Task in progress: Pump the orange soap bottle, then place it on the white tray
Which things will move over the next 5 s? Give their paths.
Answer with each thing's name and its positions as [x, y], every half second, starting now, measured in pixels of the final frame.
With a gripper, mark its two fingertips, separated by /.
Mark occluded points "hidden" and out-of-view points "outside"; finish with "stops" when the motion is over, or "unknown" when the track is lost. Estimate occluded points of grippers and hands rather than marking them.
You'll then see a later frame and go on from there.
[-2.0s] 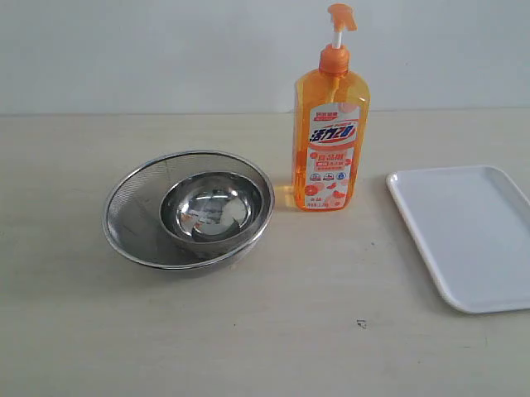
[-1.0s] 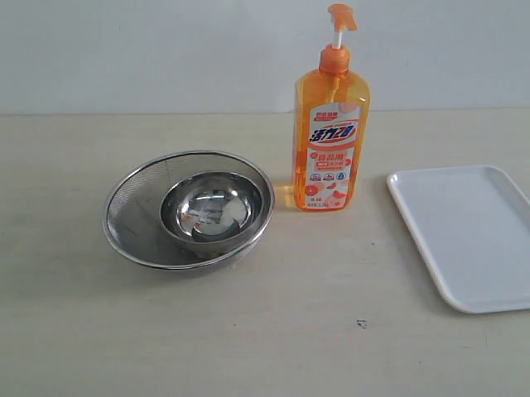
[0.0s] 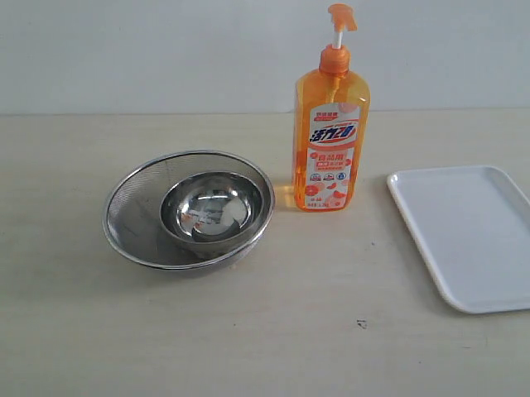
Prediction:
robot's right gripper: outside outside outside outside outside outside outside [502, 88]/[502, 88] [467, 102]/[467, 102] [439, 124]/[439, 124] [441, 120]/[441, 120]

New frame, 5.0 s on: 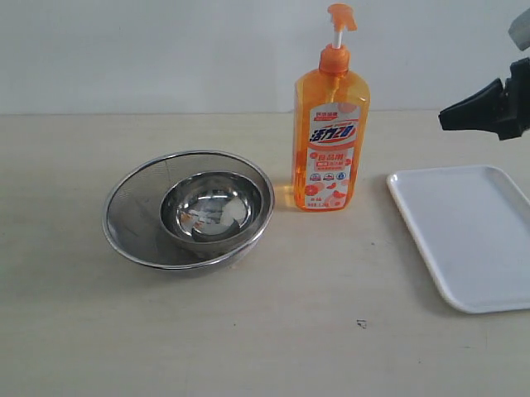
orange soap pump bottle: [330, 128] [330, 128] [330, 128] [330, 128] [330, 128] [330, 128] [330, 128] [330, 128] [329, 130] [321, 136] [320, 136]
robot's right gripper: [441, 120]/[441, 120] [445, 103]/[445, 103] [427, 115]/[460, 92] [425, 121]/[458, 91] [416, 91]/[440, 69] [396, 125]/[417, 102] [396, 160]/[410, 125] [339, 153]/[355, 118] [328, 153]/[341, 112] [320, 176]/[327, 132] [315, 167]/[324, 123]

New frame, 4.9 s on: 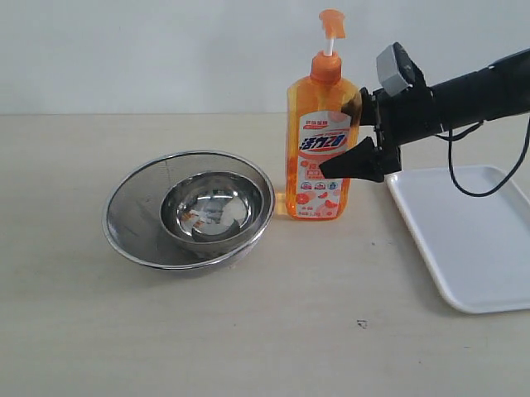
orange soap pump bottle: [321, 136] [317, 139] [309, 142] [307, 141] [336, 134] [357, 122] [366, 103] [371, 105] [368, 115] [349, 136] [336, 141]
robot's right gripper: [317, 170]/[326, 127] [296, 172]/[304, 127] [295, 156]/[302, 128] [294, 154]/[302, 128] [300, 151]/[309, 125] [341, 126]/[353, 102] [347, 102]/[367, 84] [359, 99]/[398, 77] [346, 114]/[401, 92] [316, 143]/[366, 119] [302, 142]/[347, 112]

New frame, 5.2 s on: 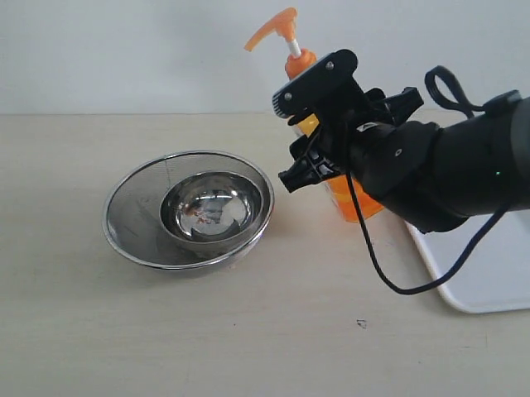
orange soap pump bottle: [334, 137] [318, 154] [321, 152] [321, 152] [322, 151] [322, 151] [322, 151] [321, 151] stops
robot's left gripper: outside outside outside outside outside outside outside outside outside [86, 94]/[90, 95] [185, 78]/[188, 81]
robot's right gripper: [304, 142]/[349, 112] [292, 159]/[335, 128] [296, 157]/[340, 128] [295, 156]/[340, 128] [295, 156]/[340, 129] [295, 155]/[340, 129] [295, 155]/[340, 129] [294, 155]/[339, 129] [293, 155]/[338, 128] [292, 155]/[338, 129] [288, 157]/[333, 129]

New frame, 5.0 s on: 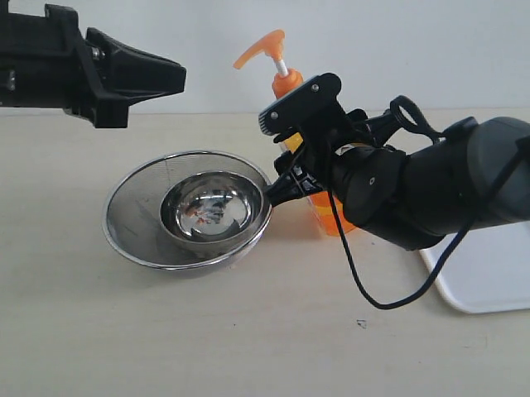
orange soap pump bottle: [317, 152] [316, 152] [316, 152] [316, 152] [316, 152] [315, 152] [310, 151] [296, 146] [290, 144] [291, 147] [292, 150]
robot's left gripper: [188, 78]/[190, 80] [225, 66]/[227, 68] [254, 70]/[256, 72] [247, 73]/[249, 75] [244, 69]/[246, 70] [262, 43]/[264, 45] [240, 21]/[242, 23] [223, 17]/[226, 19] [221, 40]/[223, 42] [219, 34]/[221, 36] [220, 24]/[222, 27]
robot's right gripper: [288, 157]/[332, 130] [284, 159]/[328, 130] [284, 159]/[327, 130] [284, 159]/[327, 130] [284, 159]/[327, 130] [284, 159]/[327, 130] [281, 159]/[323, 128] [269, 162]/[308, 127] [262, 140]/[304, 109] [264, 153]/[307, 124] [265, 153]/[307, 124]

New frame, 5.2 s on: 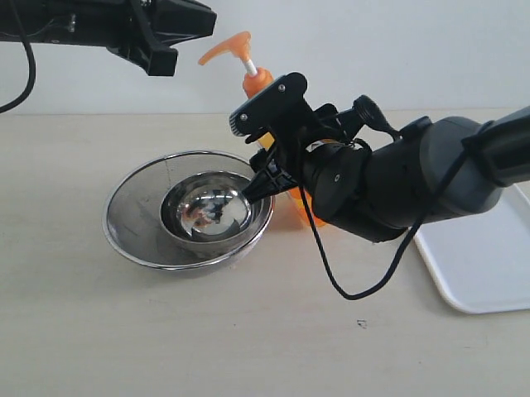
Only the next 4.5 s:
robot's left gripper: [213, 21]/[216, 23] outside outside/[216, 2] [228, 30]/[230, 33] [233, 31]/[236, 33] [237, 37]/[239, 40] [235, 35]/[237, 37] [240, 37]/[242, 39] [237, 41]/[240, 43] [236, 43]/[238, 45]

